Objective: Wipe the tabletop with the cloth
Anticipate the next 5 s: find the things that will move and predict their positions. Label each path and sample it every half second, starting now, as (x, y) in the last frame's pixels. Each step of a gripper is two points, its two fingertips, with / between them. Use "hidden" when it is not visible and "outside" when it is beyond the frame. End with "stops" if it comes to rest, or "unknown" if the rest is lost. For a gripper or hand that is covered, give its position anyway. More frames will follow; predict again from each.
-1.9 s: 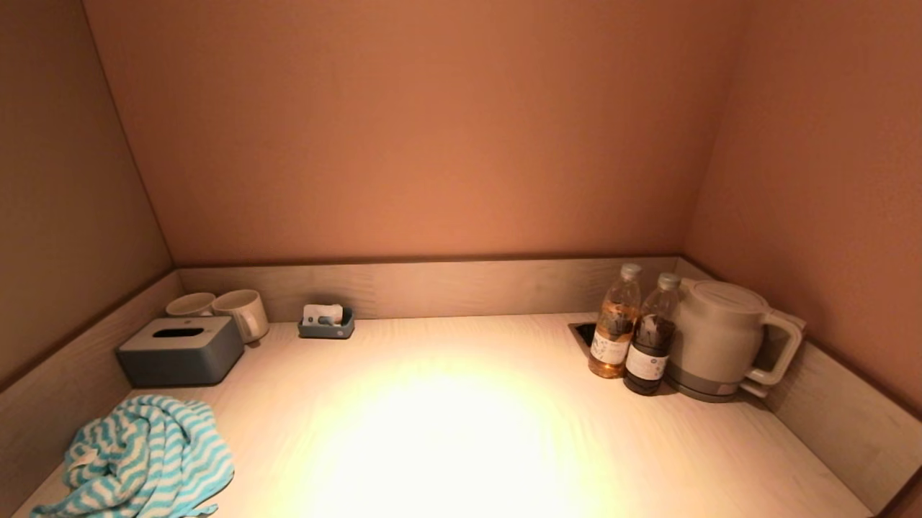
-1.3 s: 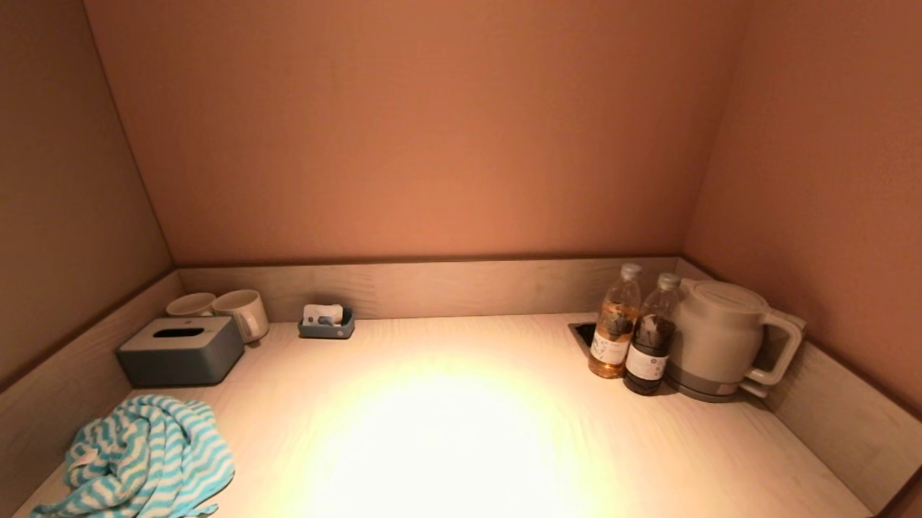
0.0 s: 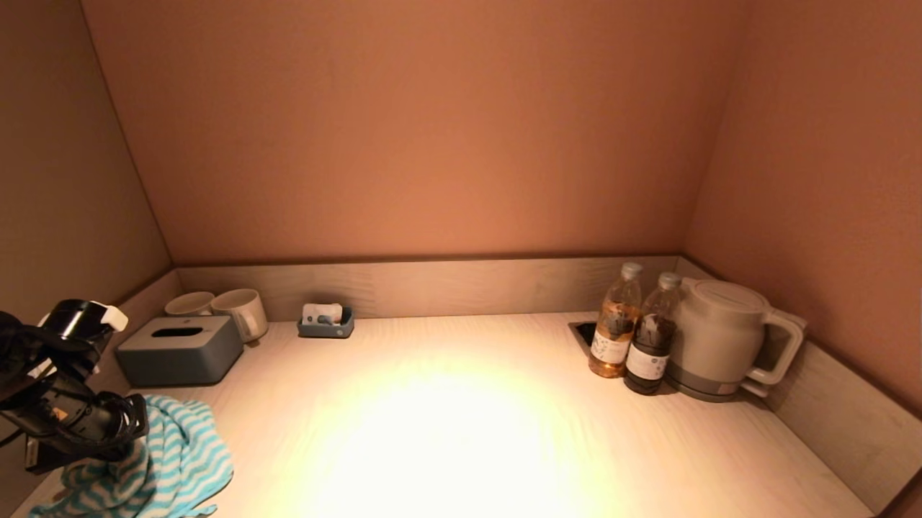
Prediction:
blue and white zigzag cloth: (144, 462) (146, 462) (147, 462) (147, 462) (147, 462) (147, 462) (147, 464) (145, 464) (143, 457) (201, 440) (269, 422)
robot's left gripper: (204, 427)/(209, 424) (190, 435)/(238, 410) (171, 433)/(240, 394) (172, 420)/(247, 379) (186, 432)/(258, 391) (193, 449)/(265, 407) (208, 450)/(265, 416) (235, 421)/(239, 418) (239, 404)/(242, 401) (285, 359)/(289, 357) (353, 293)/(357, 291)

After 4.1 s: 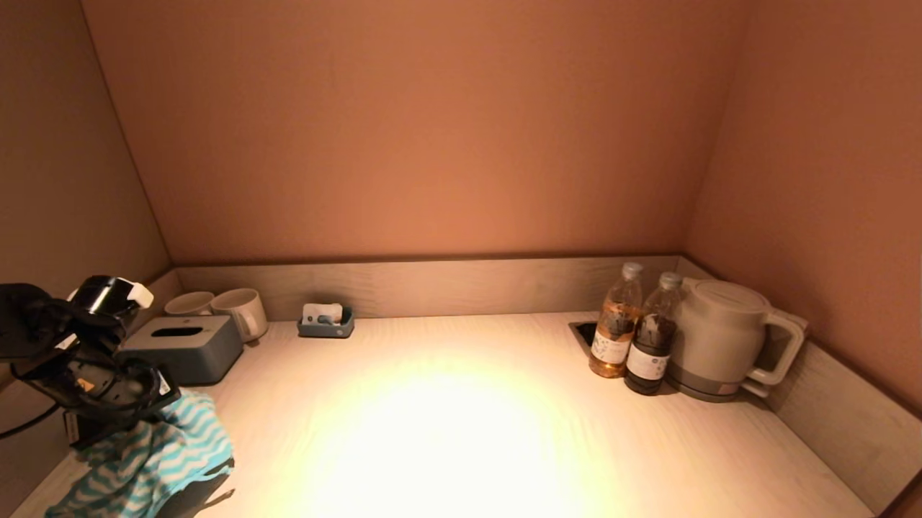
blue and white zigzag cloth: (143, 456) (210, 438) (277, 419) (343, 410) (393, 436) (403, 455) (403, 453) (329, 437) (315, 447) (358, 445) (408, 441)
robot's left gripper: (241, 399)/(245, 396) (294, 349)/(299, 347) (360, 288)/(364, 286) (456, 295)/(460, 294) (527, 338)/(531, 338) (528, 395)/(532, 395) (497, 419)/(500, 419) (418, 399)/(421, 399) (418, 424)/(422, 423) (520, 415)/(524, 415) (557, 361)/(561, 361)

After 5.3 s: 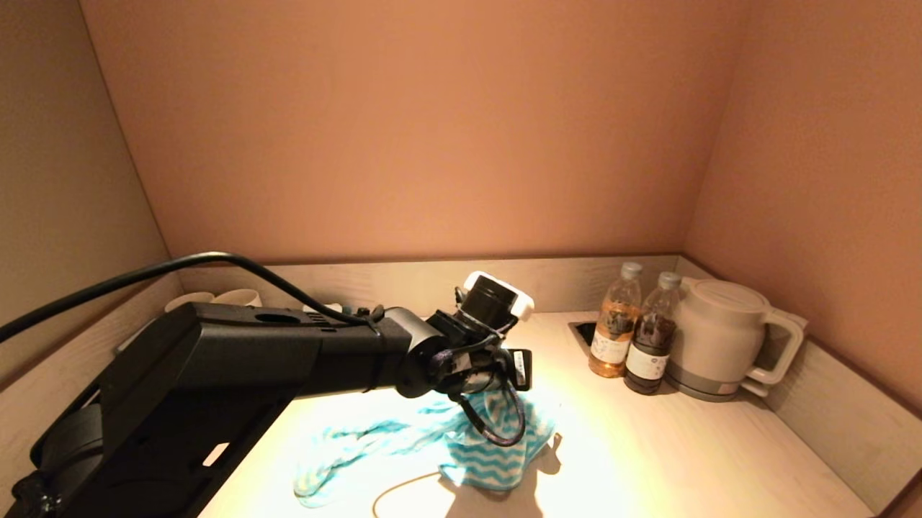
blue and white zigzag cloth: (435, 439) (424, 441) (412, 444) (419, 452) (437, 465) (455, 478) (421, 471) (361, 454) (294, 438) (206, 423) (119, 408)
robot's left gripper: (564, 335)/(567, 335) (523, 354)/(526, 354) (502, 383)/(505, 383) (450, 385)/(453, 385) (473, 414)/(477, 414) (551, 427)/(554, 428) (497, 375)/(500, 375) (427, 368)/(430, 368) (364, 361)/(368, 360) (280, 300)/(284, 299) (136, 271)/(142, 269)

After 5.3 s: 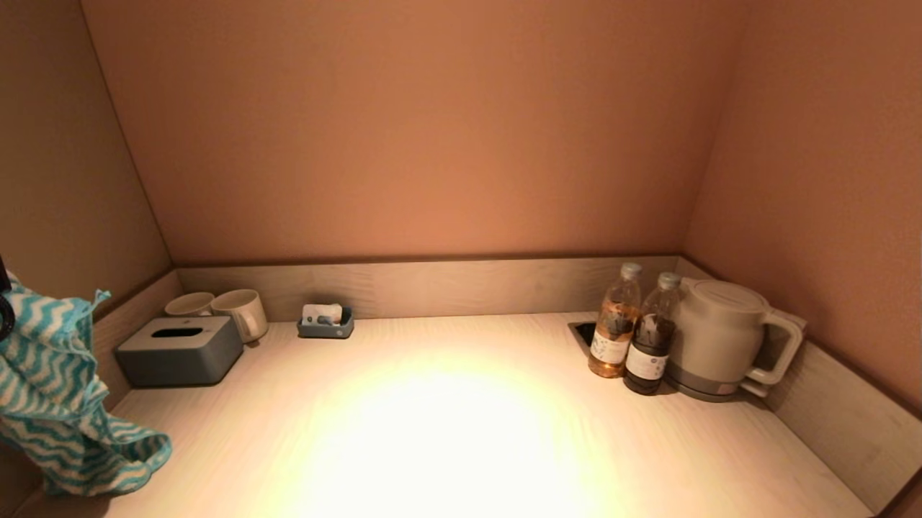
blue and white zigzag cloth: (60, 399) (76, 438) (81, 453) (83, 461) (85, 462) (88, 460) (90, 460) (92, 464) stops
robot's left gripper: (71, 270)/(78, 268) (130, 360)/(136, 358) (162, 383)/(167, 381) (146, 404)/(151, 402) (156, 405)/(163, 401) (135, 415)/(188, 387) (113, 389)/(194, 350) (108, 389)/(198, 342) (91, 359)/(160, 327) (109, 329)/(113, 328) (20, 357)/(24, 356)

